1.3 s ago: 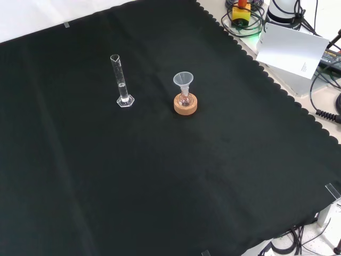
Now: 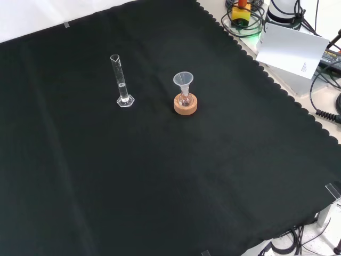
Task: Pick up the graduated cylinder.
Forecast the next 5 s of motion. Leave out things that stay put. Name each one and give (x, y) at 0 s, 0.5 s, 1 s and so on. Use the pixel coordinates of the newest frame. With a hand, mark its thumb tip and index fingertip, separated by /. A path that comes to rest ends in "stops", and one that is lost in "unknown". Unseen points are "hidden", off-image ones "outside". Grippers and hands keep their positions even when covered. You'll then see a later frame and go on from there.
white and black robot hand: outside outside outside (116, 15)/(83, 5) (115, 36)/(82, 27) (121, 45)/(89, 38) (124, 52)/(93, 47) (127, 59)/(97, 55) (130, 63)/(99, 60) (130, 68)/(100, 65) (131, 74)/(101, 72)

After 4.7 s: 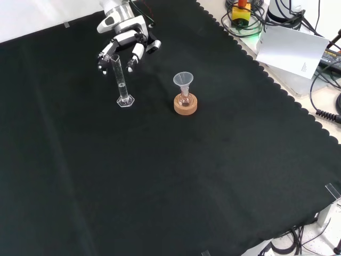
clear graduated cylinder: (121, 82) (121, 82) (121, 82) (121, 82) (121, 82) (121, 82) (121, 82) (122, 82) (122, 80) (120, 75) (122, 65)
white and black robot hand: (130, 70)/(100, 67) (131, 76)/(102, 75) (131, 79)/(103, 78) (131, 80)/(103, 79) (131, 81)/(105, 81) (131, 81)/(107, 82) (131, 82)/(108, 83) (129, 82)/(110, 84) (127, 80)/(111, 82) (125, 76)/(110, 77) (127, 69)/(113, 70)

